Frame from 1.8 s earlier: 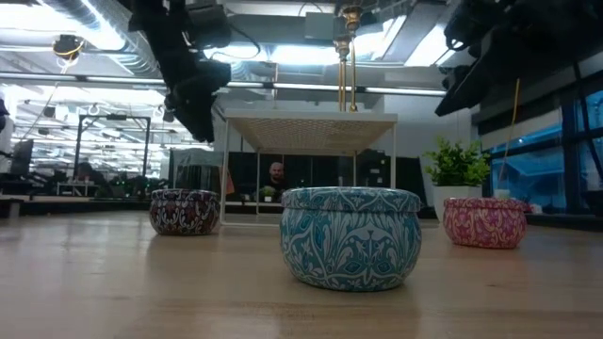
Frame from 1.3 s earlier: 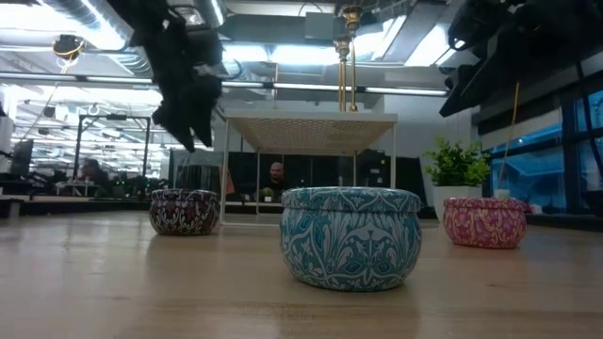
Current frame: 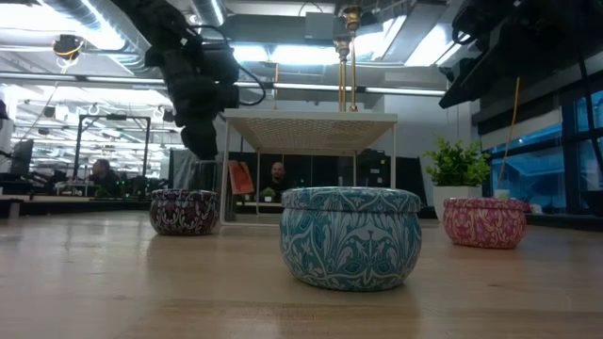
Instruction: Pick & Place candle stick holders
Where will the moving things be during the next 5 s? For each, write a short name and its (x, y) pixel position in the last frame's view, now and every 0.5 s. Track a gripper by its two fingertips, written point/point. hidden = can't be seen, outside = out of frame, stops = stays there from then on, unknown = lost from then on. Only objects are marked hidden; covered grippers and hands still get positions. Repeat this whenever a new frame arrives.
robot's left gripper: (214, 168)/(214, 155) (215, 165)/(211, 154) (215, 141)/(213, 133) (203, 122)/(207, 110) (192, 127)/(197, 116) (192, 127)/(197, 116) (192, 127)/(197, 116) (197, 125)/(200, 115) (214, 116)/(211, 111) (217, 130)/(208, 126) (219, 141)/(211, 136)
robot's right gripper: (462, 91)/(442, 107) (482, 28)/(444, 51) (518, 28)/(469, 53) (474, 101)/(461, 111) (483, 127)/(471, 131) (503, 106)/(475, 115) (484, 90)/(463, 97) stops

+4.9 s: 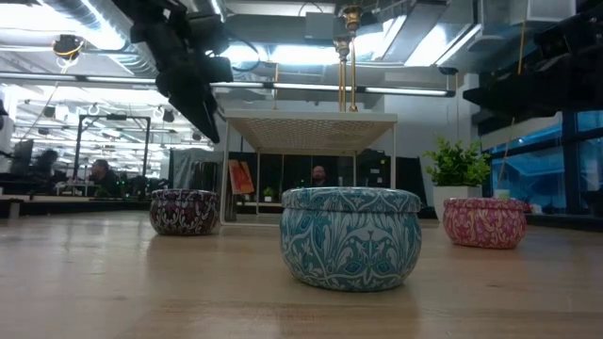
smoky glass candle holder with orange tag: (208, 191) (208, 191) (208, 191) (208, 191) (210, 191) (210, 191) (208, 190) (206, 180) (223, 144) (240, 108) (267, 100)
robot's left gripper: (218, 142)/(211, 136) (218, 142)/(209, 134) (218, 167)/(209, 159) (217, 181)/(208, 173) (225, 187)/(219, 182) (223, 188)/(218, 183) (217, 188)/(213, 186) (202, 183)/(201, 182) (186, 135)/(191, 142) (224, 81)/(235, 85) (276, 95)/(286, 93)

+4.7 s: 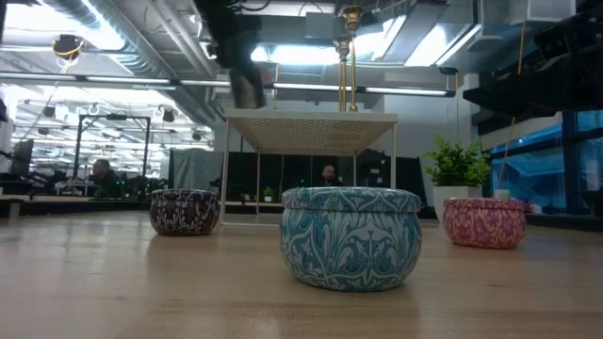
smoky glass candle holder with orange tag: (247, 93) (281, 105) (286, 106) (291, 107) (296, 108) (297, 112) stops
robot's left gripper: (244, 82)/(256, 83) (281, 107)/(291, 105) (286, 106)/(296, 103) (291, 105)/(300, 100) (295, 108)/(306, 103) (294, 116)/(305, 110) (288, 120)/(301, 113) (288, 117)/(301, 111) (290, 113)/(304, 105) (276, 89)/(287, 81) (251, 114)/(254, 109)

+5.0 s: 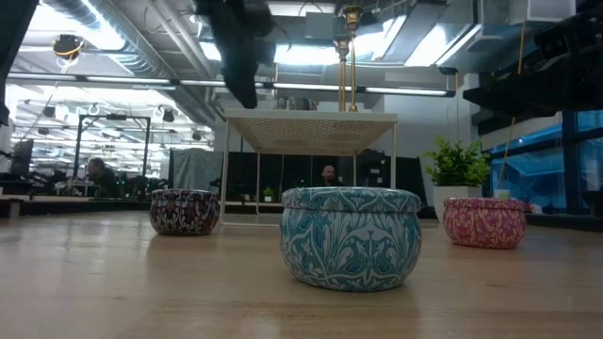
smoky glass candle holder with orange tag: (295, 115) (295, 115) (295, 115) (304, 116) stops
robot's left gripper: (251, 114)/(254, 109) (260, 123)/(259, 123) (273, 128)/(273, 128) (281, 123)/(281, 123) (289, 119)/(289, 119) (301, 114)/(301, 114) (287, 104)/(287, 104) (241, 47)/(241, 47) (172, 68)/(170, 60) (152, 89)/(124, 68) (158, 84)/(134, 61)

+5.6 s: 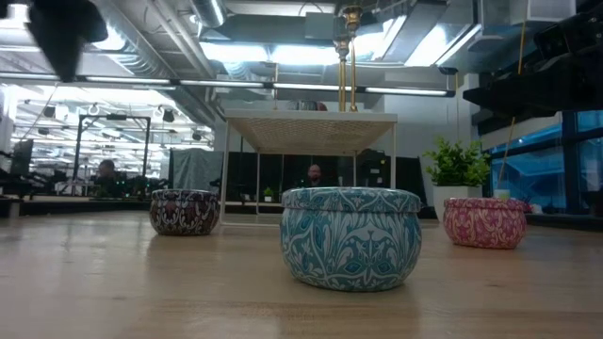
smoky glass candle holder with orange tag: hidden hidden hidden hidden hidden hidden hidden hidden (25, 170) (82, 170) (82, 181)
robot's left gripper: (66, 80)/outside outside outside outside outside outside outside (24, 170)/outside (81, 177)/(63, 164) (133, 183)/(133, 163) (128, 187)/(121, 168)

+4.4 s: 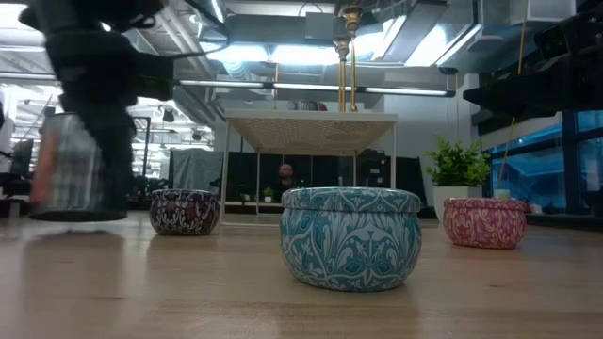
smoky glass candle holder with orange tag: (82, 168) (82, 179) (80, 182) (71, 182) (58, 181) (72, 180) (87, 179) (98, 179) (104, 182) (109, 184) (142, 119)
robot's left gripper: (130, 182)/(128, 162) (129, 187)/(123, 168) (107, 178)/(87, 159) (93, 183)/(69, 162) (76, 184)/(41, 157) (88, 198)/(51, 169) (91, 196)/(74, 166) (138, 186)/(118, 156) (139, 186)/(128, 159) (121, 191)/(109, 178) (136, 137)/(132, 122)

